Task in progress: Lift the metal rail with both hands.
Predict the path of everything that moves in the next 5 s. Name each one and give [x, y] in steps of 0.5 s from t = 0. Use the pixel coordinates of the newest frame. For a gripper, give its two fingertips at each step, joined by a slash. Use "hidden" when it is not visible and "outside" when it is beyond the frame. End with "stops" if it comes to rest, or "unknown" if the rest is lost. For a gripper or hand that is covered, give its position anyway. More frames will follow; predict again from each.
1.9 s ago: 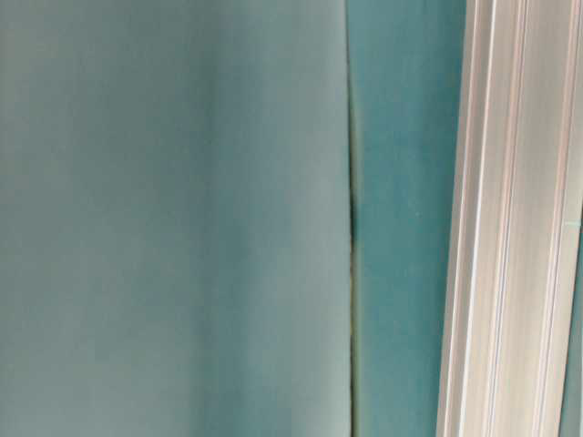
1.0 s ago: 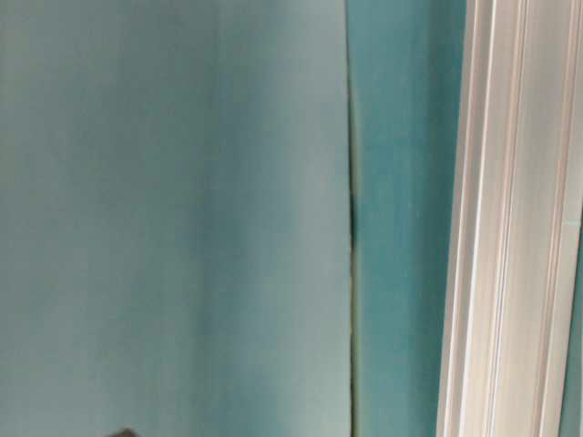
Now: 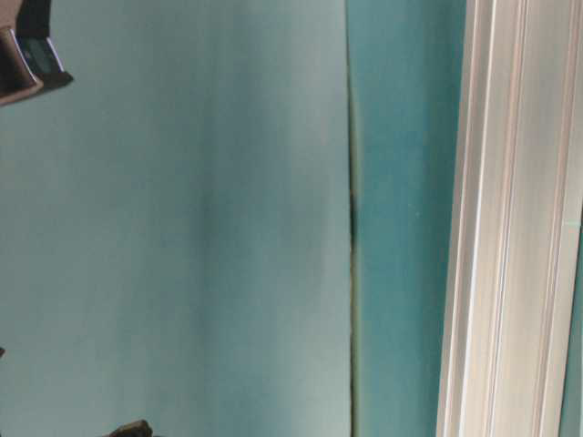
silver metal rail: [515, 221] [515, 221] [515, 221] [515, 221] [515, 221] [515, 221] [515, 221] [513, 220] [500, 215] [464, 218] [295, 217]
left gripper: outside [304, 435]/[296, 435] [352, 435]/[345, 435] [425, 419]/[416, 435] [474, 410]/[493, 435] [485, 417]/[523, 435] [491, 423]/[532, 435] [500, 429]/[521, 435] [491, 432]/[504, 435] [453, 435]/[465, 435] [290, 435]/[300, 435]
right gripper: outside [301, 0]/[305, 0] [338, 0]/[343, 0] [411, 0]/[424, 0] [446, 0]/[465, 0] outside outside outside outside outside outside

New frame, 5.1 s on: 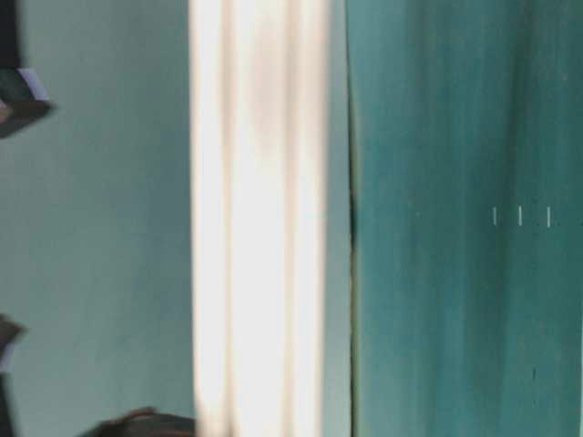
silver metal rail: [259, 217] [18, 219] [5, 217] [0, 215] [0, 210] [0, 204] [155, 218] [305, 220] [421, 210] [472, 214] [508, 222]
left gripper: [255, 435]/[264, 435] outside outside outside outside outside [223, 435]/[232, 435] [292, 435]/[302, 435] [411, 435]/[422, 435] [463, 435]/[474, 435] [500, 435]/[511, 435]
right gripper: outside outside outside outside outside outside [246, 0]/[255, 0] [310, 0]/[320, 0] [420, 0]/[431, 0] [471, 0]/[482, 0] [499, 0]/[510, 0]

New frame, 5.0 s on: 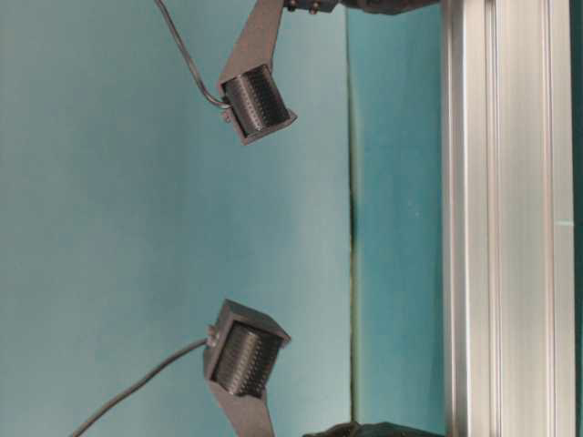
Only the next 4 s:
left gripper: [501, 435]/[512, 435] [504, 435]/[515, 435] [506, 435]/[518, 435] [507, 435]/[519, 435] [503, 434]/[525, 435] [494, 428]/[535, 435] [425, 431]/[454, 435] [346, 435]/[355, 435] outside
right gripper: [499, 0]/[510, 0] [505, 0]/[516, 0] [510, 0]/[521, 0] [511, 0]/[522, 0] [508, 0]/[527, 0] [498, 4]/[537, 2] [465, 16]/[478, 24] [319, 48]/[298, 62] [185, 76]/[178, 80]

